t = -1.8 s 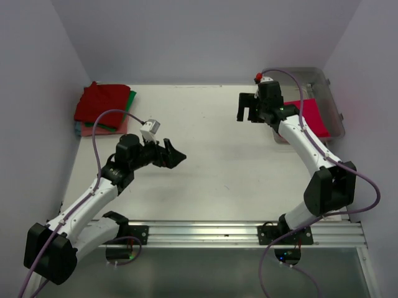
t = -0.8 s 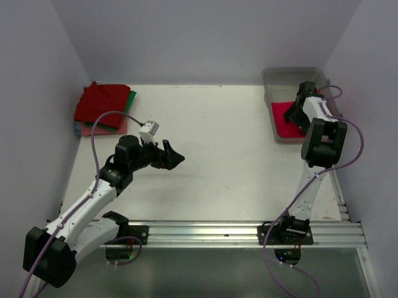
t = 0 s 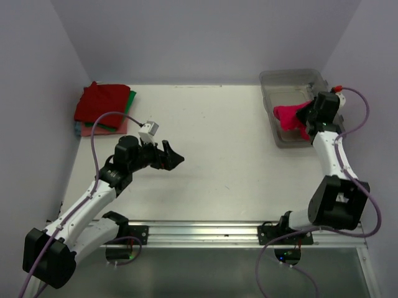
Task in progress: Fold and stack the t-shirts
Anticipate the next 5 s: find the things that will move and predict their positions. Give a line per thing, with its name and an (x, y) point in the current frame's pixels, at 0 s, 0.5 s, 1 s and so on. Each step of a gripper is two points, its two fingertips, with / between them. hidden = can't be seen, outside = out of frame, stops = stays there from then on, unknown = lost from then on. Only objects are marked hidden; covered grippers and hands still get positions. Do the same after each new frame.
crimson t-shirt: (298, 119) (254, 104) (211, 145) (199, 146) (192, 144) (196, 138) (198, 135) (199, 135) (195, 137) (177, 138) (167, 134)
robot's left gripper: (168, 154)/(183, 158) (166, 152)/(182, 156) (161, 151)/(178, 153) (157, 149)/(174, 151) (158, 151)/(175, 152) (166, 170)/(183, 170) (173, 161)/(191, 161) (183, 152)/(192, 152) (181, 139)/(181, 139) (161, 107)/(161, 107) (153, 83)/(153, 83)
robot's right gripper: (298, 112)/(299, 112) (259, 100)/(259, 100) (219, 134)/(219, 134) (201, 156)/(201, 156) (198, 136)/(198, 136) (201, 133)/(201, 133) (201, 131)/(201, 131) (200, 132)/(200, 132) (203, 136)/(203, 136) (222, 129)/(233, 132) (213, 135)/(225, 137)

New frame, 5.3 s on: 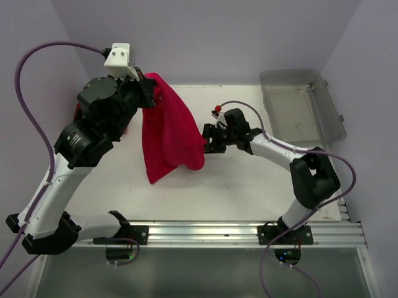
crimson t-shirt: (169, 130) (170, 132) (174, 134) (174, 135) (172, 134) (172, 135) (174, 138) (175, 140) (174, 139) (172, 140) (168, 146)
robot's left gripper: (154, 79)/(154, 79) (160, 82)/(161, 82) (172, 87)/(172, 87) (173, 99)/(173, 99) (169, 101)/(169, 101) (166, 98)/(166, 98) (163, 97)/(163, 97) (163, 97)/(163, 97) (164, 94)/(164, 94) (164, 94)/(164, 94) (171, 104)/(171, 104)
robot's right gripper: (195, 150)/(204, 151) (196, 153)/(202, 154) (171, 170)/(181, 165) (190, 143)/(202, 141) (192, 135)/(210, 133) (194, 136)/(209, 133) (195, 147)/(201, 145) (193, 160)/(204, 155) (179, 155)/(187, 151) (171, 151)/(176, 150) (160, 165)/(163, 166)

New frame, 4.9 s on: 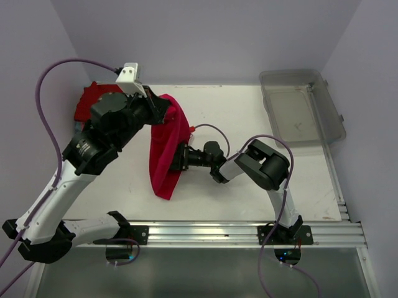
crimson t-shirt: (169, 144) (165, 158) (179, 158) (222, 164) (224, 170) (223, 168) (221, 165) stops
robot's left gripper: (169, 100)/(169, 100) (163, 129)/(163, 129) (141, 118)/(141, 118) (139, 147)/(160, 141) (175, 168)/(185, 163) (179, 158)/(173, 153) (186, 162)/(181, 155) (189, 173)/(192, 163) (191, 163)/(195, 155) (190, 163)/(195, 154) (191, 159)/(194, 154)
robot's right gripper: (160, 166)/(163, 167) (162, 166)/(162, 166) (182, 157)/(182, 157) (204, 150)/(204, 150) (202, 151)/(202, 151) (196, 143)/(196, 143) (194, 133)/(194, 133) (192, 127)/(192, 127) (194, 134)/(194, 134) (193, 138)/(193, 138) (193, 141)/(193, 141)

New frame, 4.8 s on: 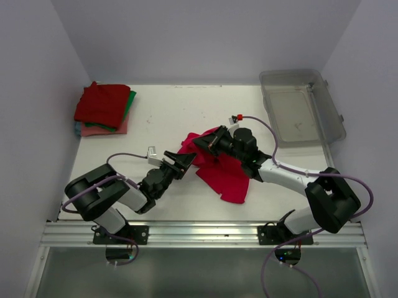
crimson t-shirt: (221, 165) (221, 165) (221, 165) (215, 152) (213, 151) (202, 148) (205, 149) (182, 150) (164, 154) (165, 156) (167, 157)
robot's left gripper: (191, 160)/(195, 153) (189, 153)/(189, 153) (185, 141)/(185, 141) (168, 112)/(168, 112) (165, 111)/(165, 111) (153, 106)/(153, 106) (149, 107)/(149, 107) (130, 103)/(130, 103) (128, 106)/(128, 106) (143, 116)/(143, 116) (139, 116)/(139, 116)
robot's right gripper: (193, 141)/(193, 141) (196, 148)/(196, 148) (204, 145)/(206, 146) (217, 147)/(233, 147) (230, 171)/(246, 171) (227, 172)/(241, 172) (239, 167)/(256, 166) (245, 170)/(262, 169) (236, 172)/(252, 170) (217, 154)/(226, 153) (212, 152)/(219, 152)

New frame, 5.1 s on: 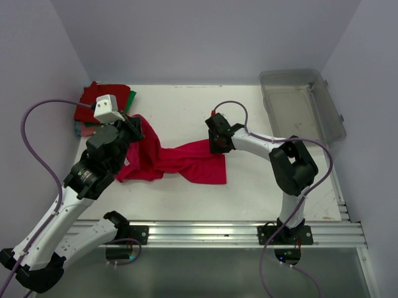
crimson t-shirt: (167, 157) (167, 157) (167, 158) (179, 148) (187, 147) (196, 134) (190, 110) (194, 149) (206, 167) (196, 121) (206, 101)
robot's left gripper: (139, 116)/(139, 116) (136, 118)/(136, 118) (134, 119)/(134, 119) (128, 104)/(128, 104) (96, 101)/(96, 101) (161, 50)/(161, 50) (117, 105)/(117, 105) (102, 108)/(102, 108) (121, 66)/(121, 66) (155, 49)/(155, 49) (112, 81)/(112, 81)
robot's right gripper: (214, 152)/(219, 151) (220, 155)/(221, 155) (223, 152)/(223, 152) (263, 109)/(263, 109) (298, 107)/(298, 107) (248, 65)/(248, 65) (282, 105)/(282, 105) (292, 121)/(292, 121) (303, 93)/(303, 93) (256, 65)/(256, 65) (294, 87)/(294, 87)

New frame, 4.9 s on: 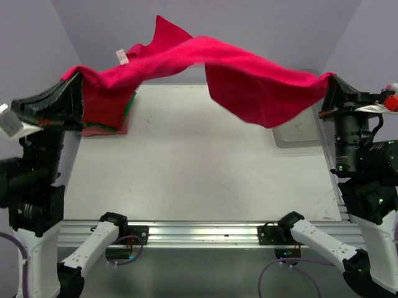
crimson t-shirt: (206, 78) (205, 165) (209, 120) (189, 111) (199, 154) (191, 112) (192, 123) (190, 133) (187, 148) (186, 158) (187, 159)
robot's left gripper: (85, 67)/(85, 67) (142, 155)/(142, 155) (158, 51)/(158, 51) (107, 92)/(107, 92) (139, 78)/(139, 78) (159, 60)/(159, 60) (150, 112)/(150, 112) (148, 159)/(148, 159) (149, 194)/(149, 194) (132, 171)/(154, 162) (171, 142)/(171, 142)
robot's right gripper: (324, 73)/(324, 73) (265, 143)/(265, 143) (258, 61)/(258, 61) (294, 102)/(294, 102) (262, 86)/(262, 86) (248, 77)/(248, 77) (258, 101)/(258, 101) (265, 157)/(265, 157) (262, 168)/(262, 168) (248, 155)/(272, 151) (251, 137)/(251, 137)

